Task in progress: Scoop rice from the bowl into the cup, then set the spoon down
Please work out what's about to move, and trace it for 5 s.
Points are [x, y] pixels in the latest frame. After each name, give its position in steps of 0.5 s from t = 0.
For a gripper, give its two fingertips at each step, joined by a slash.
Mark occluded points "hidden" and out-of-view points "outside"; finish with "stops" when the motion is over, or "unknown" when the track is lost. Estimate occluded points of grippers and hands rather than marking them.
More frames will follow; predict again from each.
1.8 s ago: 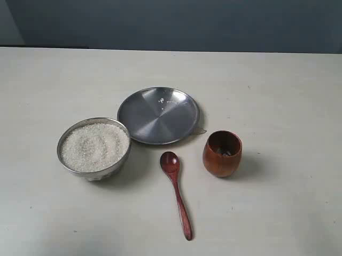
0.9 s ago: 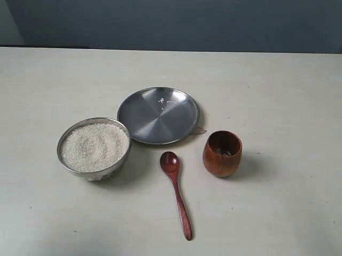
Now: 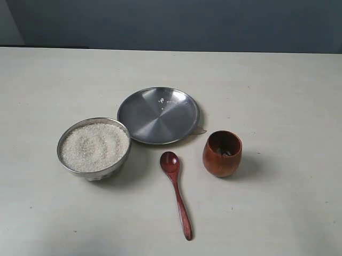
robot's right gripper: outside outside outside outside outside outside outside [278, 98]/[278, 98] [302, 15]/[302, 15] [291, 38]/[291, 38] [296, 34]/[296, 34]

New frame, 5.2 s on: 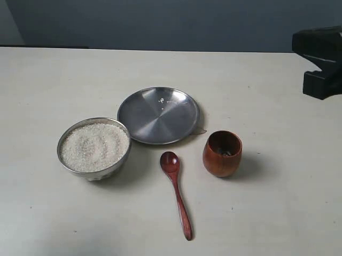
robot's right gripper: [297, 39]/[297, 39] [299, 40]/[299, 40] [301, 32]/[301, 32] [318, 17]/[318, 17] [254, 69]/[254, 69] [178, 141]/[178, 141] [167, 180]/[167, 180] [186, 212]/[186, 212] [177, 211]/[177, 211] [173, 213]/[180, 210] [175, 220]/[194, 211]

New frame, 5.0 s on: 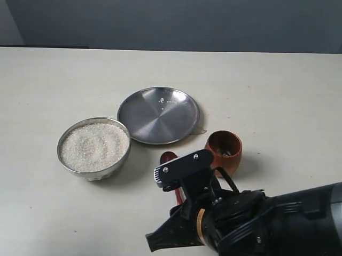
red-brown wooden spoon: [177, 193] [177, 193] [177, 193] [177, 193] [177, 193] [177, 193] [177, 193] [177, 193] [180, 178] hidden hidden
robot's left gripper: outside outside outside outside outside [8, 159]/[8, 159] stops
robot's right gripper: [175, 218]/[194, 209] [174, 221]/[193, 212] [170, 223]/[189, 213] [162, 225]/[181, 213] [161, 222]/[180, 212] [176, 218]/[195, 209] [168, 227]/[187, 218] [169, 227]/[188, 218] [180, 211]/[189, 206] [181, 150]/[187, 140] [148, 150]/[151, 140]

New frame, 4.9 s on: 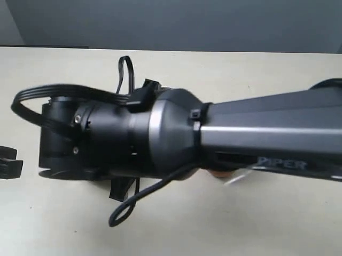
red-brown wooden spoon: hidden hidden hidden hidden [114, 160] [108, 155] [105, 148] [103, 129] [142, 109] [211, 117] [239, 143]
robot's right gripper: [149, 148]/[152, 138] [138, 157]/[141, 147] [131, 169]/[135, 159] [132, 172]/[138, 163] [129, 180]/[136, 170] [119, 173]/[127, 165] [112, 172]/[122, 164] [109, 163]/[119, 157] [153, 130]/[163, 125] [221, 148]/[231, 143] [254, 178]/[264, 173]

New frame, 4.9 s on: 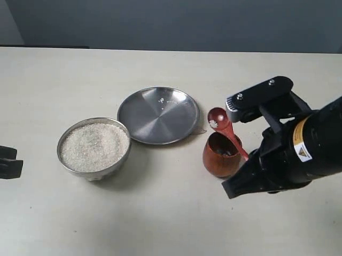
red-brown wooden spoon: [236, 143] [251, 142] [252, 148] [253, 152] [255, 151] [250, 144] [214, 110] [178, 77] [164, 92] [158, 105] [157, 114]
robot's right gripper: [249, 176]/[259, 171] [263, 175]/[272, 170] [272, 178]/[281, 172] [272, 184]/[280, 177] [280, 182]/[288, 174] [277, 180]/[285, 173] [277, 181]/[284, 173] [189, 112]/[198, 107] [162, 103]/[170, 102] [157, 123]/[164, 121] [155, 102]/[165, 100]

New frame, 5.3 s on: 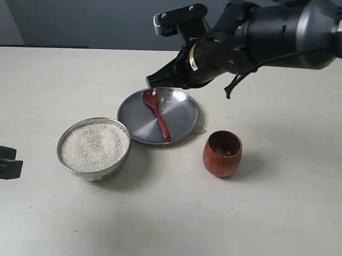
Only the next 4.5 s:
robot's right gripper: [181, 79]/[182, 79] [241, 75]/[242, 75] [311, 101]/[311, 101] [333, 125]/[333, 125] [334, 124]/[335, 124] outside outside outside outside outside

